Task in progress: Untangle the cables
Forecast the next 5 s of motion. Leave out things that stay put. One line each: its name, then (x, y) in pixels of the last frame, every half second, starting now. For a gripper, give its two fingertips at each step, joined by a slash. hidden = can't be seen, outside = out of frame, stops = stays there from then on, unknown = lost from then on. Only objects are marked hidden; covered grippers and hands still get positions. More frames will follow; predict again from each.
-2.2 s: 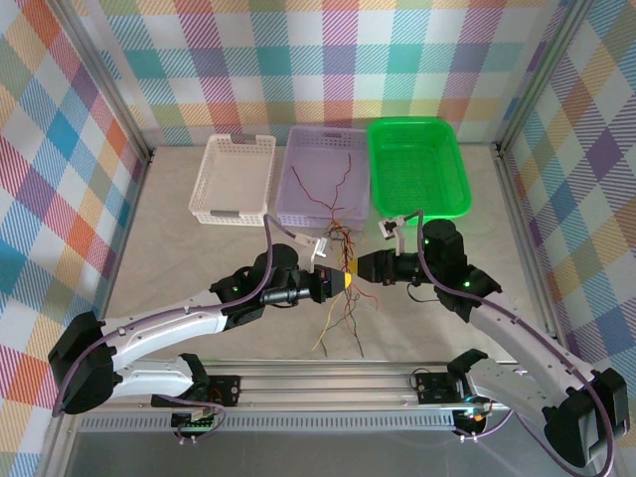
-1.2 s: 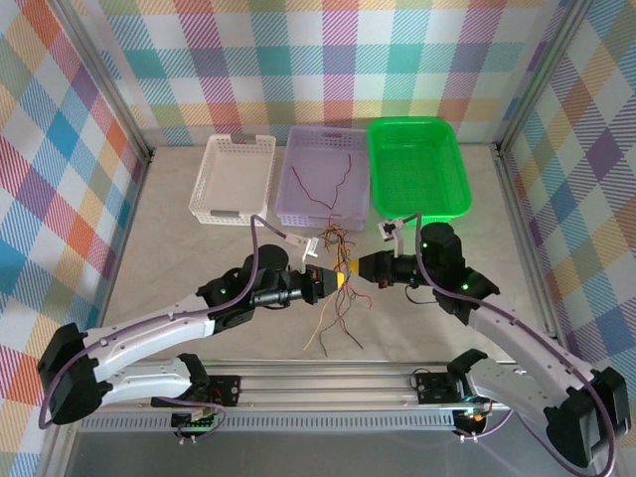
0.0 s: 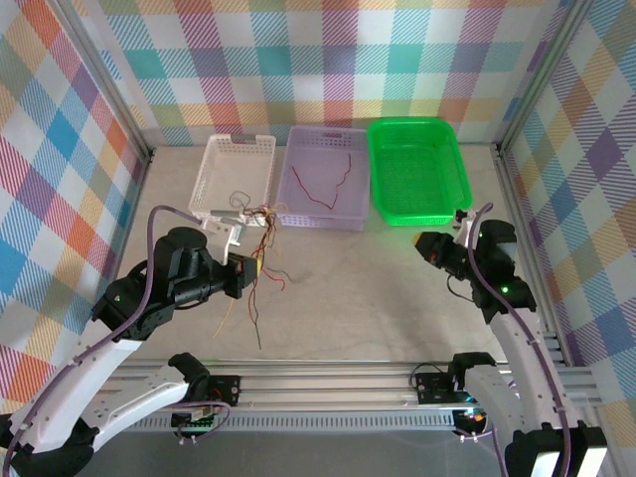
red cable: (268, 248) (297, 256) (311, 254) (316, 255) (318, 256) (321, 256) (322, 256) (332, 248) (363, 239) (401, 244) (433, 246)
red cable: (258, 260) (289, 269) (301, 268) (307, 270) (312, 273) (317, 275) (318, 275) (326, 276) (353, 271) (342, 265) (264, 271)
yellow cable: (254, 260) (281, 267) (294, 266) (301, 270) (308, 275) (315, 281) (314, 282) (307, 277) (285, 264) (249, 256) (205, 260)
yellow cable: (268, 229) (305, 244) (318, 244) (320, 249) (320, 255) (320, 261) (319, 261) (318, 261) (318, 259) (290, 270) (225, 300)
black cable: (258, 273) (290, 282) (302, 282) (307, 285) (311, 287) (316, 290) (318, 289) (324, 284) (344, 270) (327, 258) (243, 258)
black cable: (263, 238) (302, 241) (317, 239) (321, 244) (320, 249) (320, 254) (318, 254) (313, 257) (310, 261) (290, 277) (233, 314)
black cable: (251, 213) (294, 231) (313, 232) (316, 239) (313, 247) (310, 254) (309, 254) (307, 255) (311, 257) (294, 269) (240, 299)
robot's left gripper: (259, 262)/(259, 262) (286, 261)/(286, 261) (298, 259)/(298, 259) (299, 257)/(302, 258) (290, 278)/(301, 280) (311, 292)/(320, 298) (311, 298)/(323, 305) (314, 299)/(314, 299) (263, 273)/(263, 273) (206, 255)/(207, 256) (165, 249)/(166, 249)
robot's right gripper: (414, 238)/(414, 238) (348, 263)/(354, 257) (313, 289)/(321, 279) (315, 284)/(315, 284) (322, 272)/(322, 272) (321, 270)/(322, 270) (321, 270)/(322, 269) (324, 266)/(324, 265) (414, 232)/(415, 232) (456, 250)/(456, 250) (475, 260)/(475, 261)

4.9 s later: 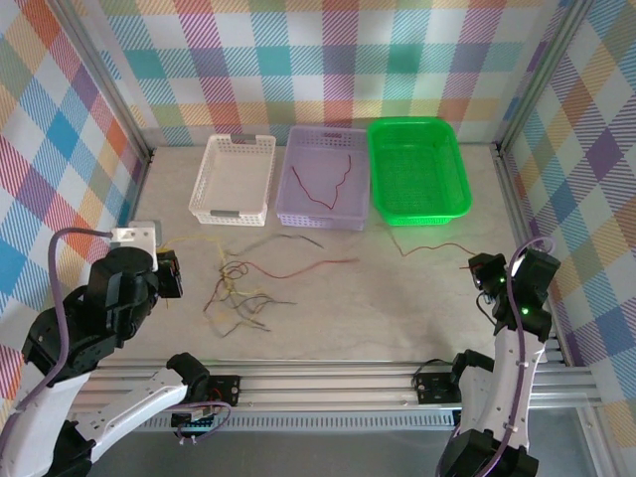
red cable: (433, 247) (429, 234) (415, 202) (374, 180) (339, 163) (322, 168) (313, 178) (316, 184) stops
red cable: (271, 273) (246, 262) (266, 260) (286, 261) (292, 260) stops
yellow cable: (207, 258) (208, 261) (254, 245) (279, 237) (288, 236) (288, 236) (288, 236) (288, 236) (286, 235) stops
yellow cable: (231, 301) (216, 299) (253, 302) (288, 293) (304, 292) stops
black cable: (252, 258) (221, 257) (248, 258) (261, 266) (268, 266) stops
black cable: (241, 311) (215, 322) (246, 324) (279, 317) (295, 316) stops
black cable: (245, 298) (228, 302) (256, 296) (294, 285) (312, 280) stops
robot's left gripper: (169, 250)/(169, 250) (199, 248)/(200, 248) (247, 227)/(248, 227) (256, 218)/(257, 218) (259, 220)/(260, 220) (256, 220)/(257, 221) (257, 220)/(257, 220) (257, 220)/(257, 220) (252, 219)/(252, 219) (248, 220)/(248, 220) (246, 219)/(246, 219)
robot's right gripper: (473, 259)/(473, 259) (464, 244)/(464, 245) (464, 211)/(465, 212) (406, 174)/(407, 175) (368, 140)/(368, 140) (341, 161)/(342, 161) (339, 188)/(346, 189) (335, 170)/(350, 171) (310, 246)/(323, 240) (301, 279)/(313, 271) (308, 281)/(309, 280)

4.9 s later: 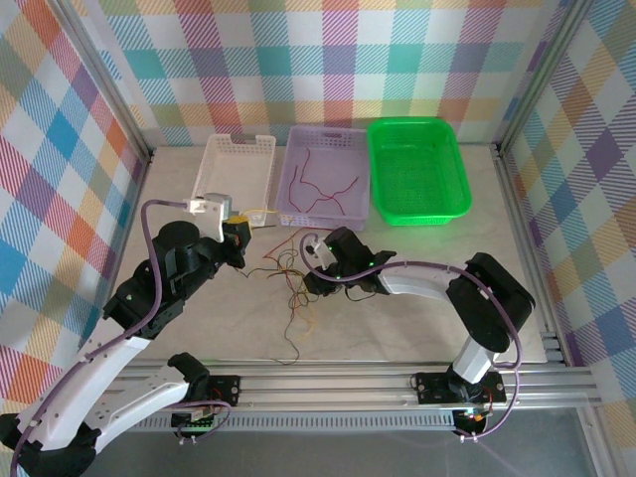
red cable: (291, 259) (298, 257) (303, 254) (311, 254) (321, 258) (331, 263) (332, 265) (348, 265) (394, 261) (399, 267) (386, 276)
yellow cable: (283, 234) (269, 224) (234, 204) (233, 196) (248, 196) (265, 196) (281, 201) (291, 208) (296, 211) (333, 184) (386, 146)
yellow cable: (302, 293) (315, 289) (344, 276) (369, 273) (387, 270) (404, 266) (414, 258) (423, 240) (453, 205) (456, 208) (446, 229)
black cable: (266, 265) (266, 261) (269, 259) (281, 255) (295, 258) (309, 261) (316, 263) (337, 263) (386, 261) (392, 266) (378, 274)
black cable: (294, 316) (307, 312) (336, 282) (361, 278) (378, 281) (394, 285) (407, 289) (422, 279) (454, 257) (456, 262) (443, 280)
black cable: (307, 280) (315, 277) (318, 264) (332, 261) (352, 263) (373, 266) (385, 269) (403, 263) (447, 250) (457, 256) (449, 272)
robot's left gripper: (246, 219)/(246, 219) (222, 212)/(223, 212) (175, 194)/(175, 194) (154, 178)/(155, 178) (161, 158)/(162, 159) (203, 174)/(203, 175) (212, 184)/(212, 184) (246, 205)/(246, 205) (255, 209)/(255, 209) (276, 166)/(277, 167) (340, 123)/(341, 123)
robot's right gripper: (305, 283)/(311, 279) (332, 279)/(332, 279) (381, 270)/(381, 270) (405, 271)/(406, 271) (417, 273)/(417, 273) (466, 257)/(466, 257) (478, 238)/(478, 238) (483, 179)/(483, 180) (479, 120)/(479, 121) (459, 161)/(459, 161) (452, 189)/(453, 189)

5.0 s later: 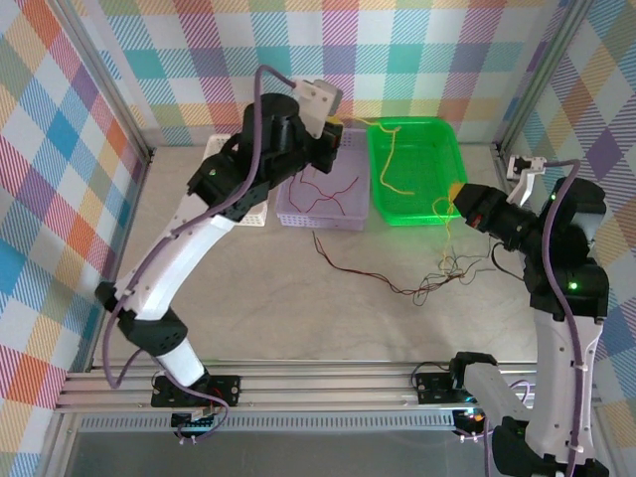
red cable: (386, 276) (386, 278) (382, 286) (382, 289) (382, 292) (382, 294) (382, 294) (382, 294) (382, 293) (382, 284) (379, 278)
yellow cable: (383, 146) (430, 138) (413, 164) (411, 170) (409, 175) (407, 181) (407, 181) (400, 176) stops
yellow cable: (446, 229) (442, 241) (438, 253) (436, 257) (433, 261) (430, 264) (430, 264) (430, 264) (432, 257) (436, 232) (436, 221)
black cable: (378, 274) (378, 276) (375, 282) (375, 285) (375, 287) (376, 289) (376, 289) (376, 289) (376, 288) (374, 281) (372, 276)
black cable: (443, 279) (442, 283) (442, 305) (442, 308) (442, 312) (442, 315) (442, 315) (442, 315) (441, 314) (438, 302) (436, 294)
black cable: (449, 271) (447, 275) (440, 298) (441, 300) (442, 303) (443, 305) (443, 305) (443, 305) (444, 303) (447, 289) (447, 282)
robot's left gripper: (338, 124)/(338, 124) (386, 111)/(387, 112) (400, 152)/(400, 152) (402, 178)/(403, 179) (401, 180)/(407, 182) (396, 179)/(415, 185) (391, 171)/(420, 181) (395, 147)/(429, 156) (391, 166)/(423, 172) (365, 245)/(390, 254) (392, 296)/(411, 323)
robot's right gripper: (452, 188)/(453, 188) (450, 206)/(451, 206) (448, 224)/(449, 224) (443, 229)/(443, 229) (440, 231)/(440, 231) (439, 231)/(439, 231) (440, 231)/(440, 231) (440, 230)/(440, 230) (441, 222)/(441, 222) (447, 188)/(447, 188) (447, 176)/(447, 177)

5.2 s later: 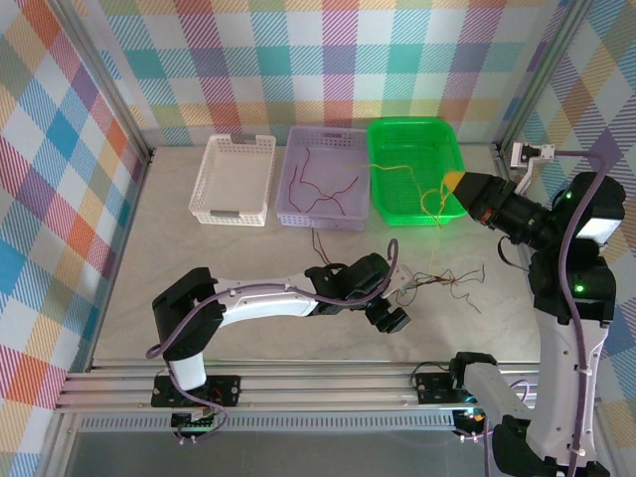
red cable: (378, 276) (374, 279) (364, 280) (336, 277) (286, 278) (257, 275) (236, 274) (228, 285) stops
yellow cable: (435, 219) (433, 220) (432, 213) (427, 191) (415, 164) (423, 145) (464, 133) (523, 142) (492, 136) (442, 111) (429, 151)
black cable: (371, 275) (367, 278) (359, 279) (332, 276) (283, 278) (256, 274) (237, 273) (228, 284) stops
black cable: (435, 291) (431, 294) (421, 293) (389, 277) (337, 260) (315, 251) (288, 244) (266, 246) (281, 255) stops
black cable: (447, 280) (443, 285) (432, 283) (396, 268) (352, 249) (322, 237) (283, 232) (262, 238) (275, 241) stops
robot's left gripper: (385, 287)/(405, 316) (391, 272)/(410, 304) (398, 292)/(402, 300) (361, 291)/(361, 292) (292, 294)/(293, 295) (253, 280)/(254, 280) (231, 266)/(232, 267) (231, 267)/(232, 268) (238, 270)/(239, 270) stops
robot's right gripper: (447, 176)/(447, 177) (446, 180)/(446, 180) (451, 177)/(451, 177) (472, 141)/(472, 141) (498, 82)/(498, 83) (537, 54)/(538, 55) (553, 55)/(553, 55) (626, 76)/(627, 76) (523, 53)/(523, 53) (485, 36)/(485, 36) (459, 50)/(459, 50)

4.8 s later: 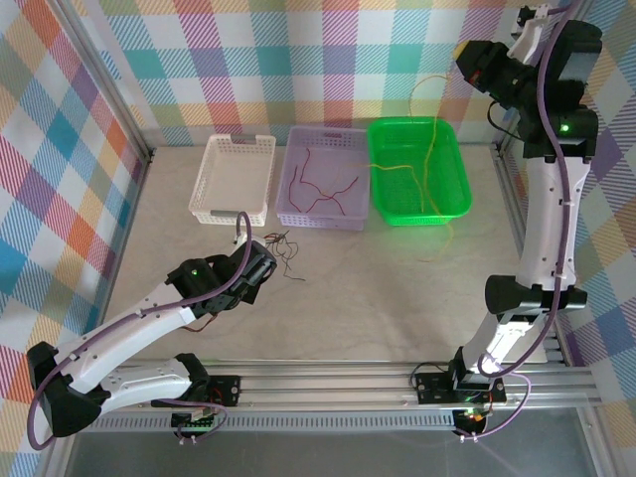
yellow cable: (432, 149) (421, 154) (410, 159) (409, 186) (411, 194) stops
robot's right gripper: (459, 50)/(459, 50) (456, 52)/(457, 52) (428, 111)/(428, 112) (418, 159)/(423, 162) (390, 149)/(407, 159) (322, 171)/(341, 178) (325, 186)/(345, 192) (323, 186)/(338, 190) (322, 171)/(330, 173) (321, 178)/(333, 182) (324, 176)/(335, 180)

